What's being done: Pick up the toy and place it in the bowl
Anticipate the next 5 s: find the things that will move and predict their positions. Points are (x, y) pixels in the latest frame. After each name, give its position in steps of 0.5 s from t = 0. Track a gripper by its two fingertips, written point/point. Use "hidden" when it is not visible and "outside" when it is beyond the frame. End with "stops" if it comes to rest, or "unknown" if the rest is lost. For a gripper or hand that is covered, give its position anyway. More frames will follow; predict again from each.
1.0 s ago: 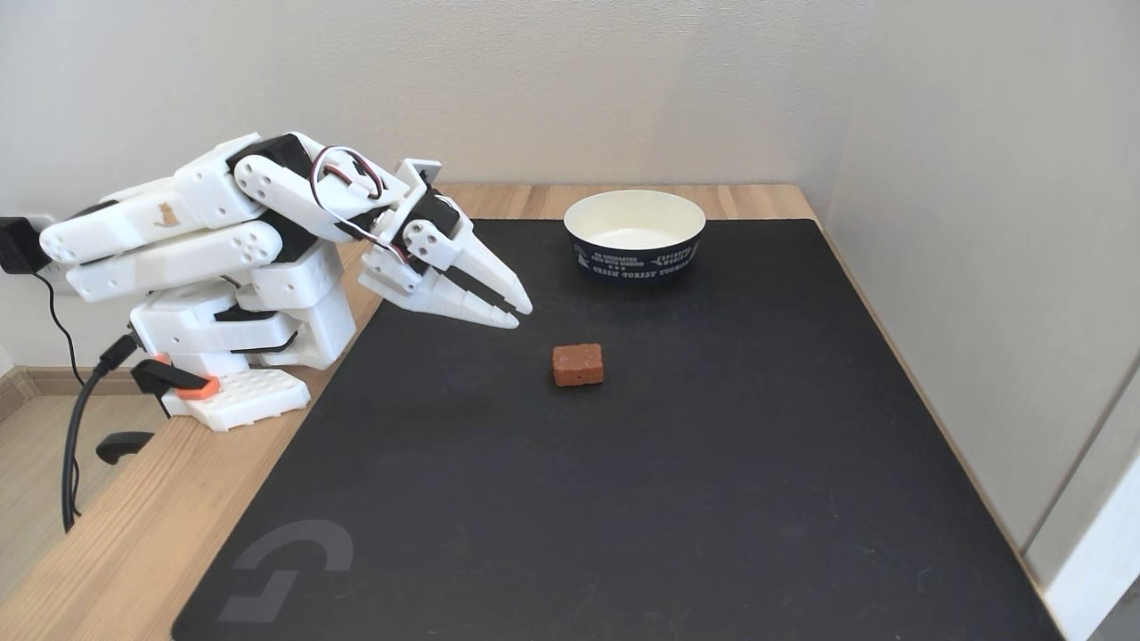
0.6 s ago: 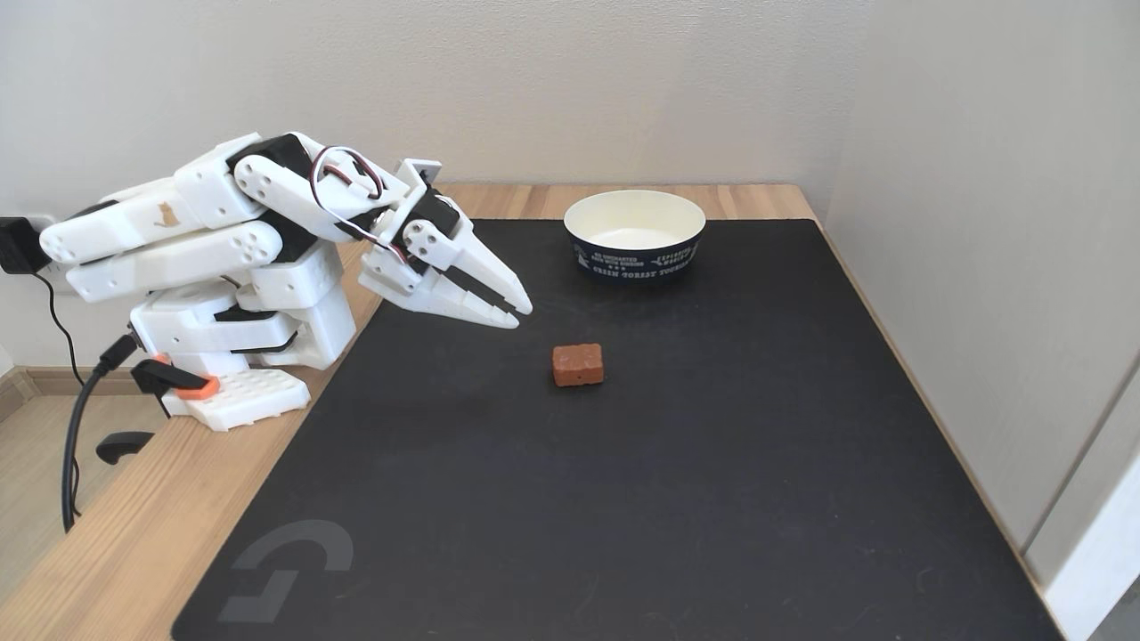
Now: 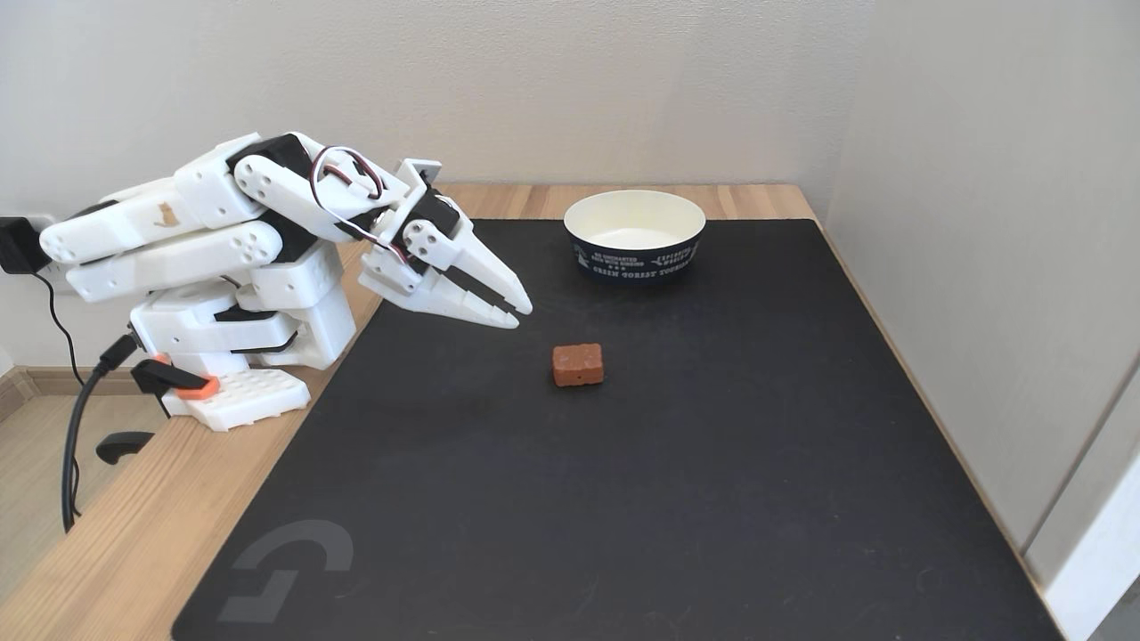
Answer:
small brown toy brick: (577, 365) (577, 365) (577, 365) (577, 365) (577, 365) (577, 365) (577, 365) (577, 364) (579, 358) (580, 352) (604, 259)
gripper: (525, 312)/(524, 312) (525, 312)/(524, 312) (525, 312)/(524, 312) (525, 312)/(524, 312) (527, 313)/(512, 354) (525, 309)/(503, 365) (522, 320)/(497, 375) (530, 370)/(507, 427) (539, 378)/(518, 435) (540, 379)/(537, 387) (628, 238)/(627, 245)

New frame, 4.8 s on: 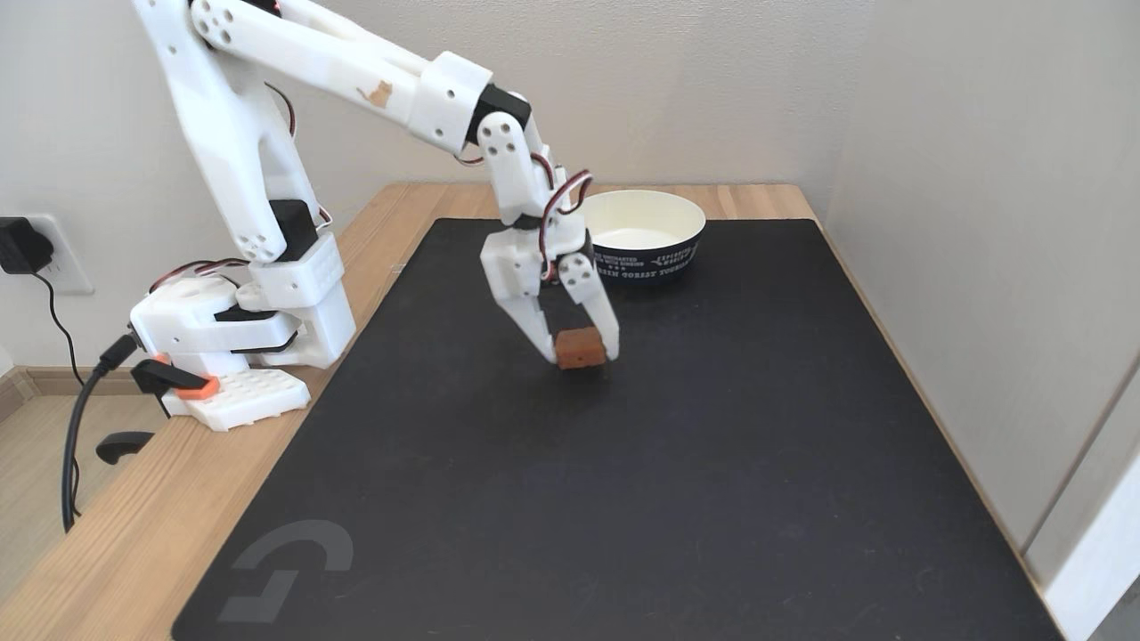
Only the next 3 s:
small brown toy brick: (581, 349) (629, 179) (639, 226) (611, 239) (601, 240) stops
gripper: (571, 348)/(569, 355) (622, 177)/(623, 184) (634, 247)/(636, 252) (651, 213)/(659, 227) (600, 187)/(600, 188) (551, 269)/(551, 270) (526, 313)/(525, 314)

